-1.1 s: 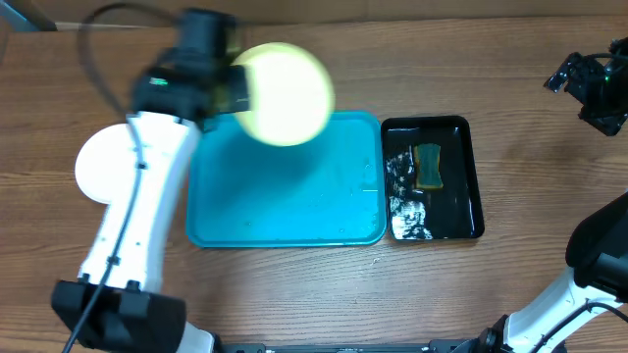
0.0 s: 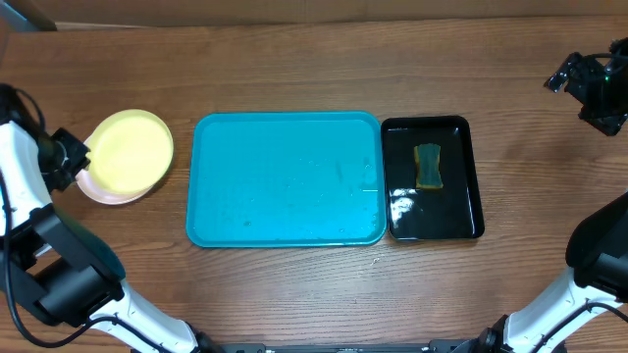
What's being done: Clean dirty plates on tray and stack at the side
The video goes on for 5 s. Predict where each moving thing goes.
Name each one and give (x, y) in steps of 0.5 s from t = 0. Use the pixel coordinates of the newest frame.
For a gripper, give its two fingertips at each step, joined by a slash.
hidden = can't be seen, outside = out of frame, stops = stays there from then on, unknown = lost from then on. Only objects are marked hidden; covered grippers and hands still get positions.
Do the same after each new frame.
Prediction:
yellow plate: (129, 152) (123, 158) (119, 163) stops
robot's left gripper: (75, 181)/(87, 167) (100, 171)/(125, 132) (118, 162)/(144, 125) (118, 162)/(144, 125) (118, 162)/(144, 124) (118, 162)/(144, 124) (118, 162)/(144, 124) (118, 162)/(144, 124) (118, 162)/(144, 124) (141, 144)/(178, 113) (172, 115)/(233, 105)
robot's right gripper: (547, 85)/(585, 116) (547, 85)/(585, 116) (547, 85)/(585, 116) (538, 45)/(594, 68) (626, 292)/outside (516, 202)/(600, 190) (457, 196)/(514, 185) (450, 204)/(503, 193) stops

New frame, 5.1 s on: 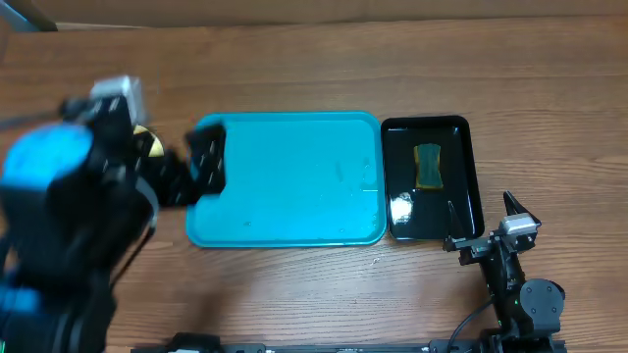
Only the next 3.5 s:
robot's left gripper: (158, 132)/(222, 124) (139, 197)/(202, 196) (139, 191)/(199, 196) (181, 209)/(228, 204) stops

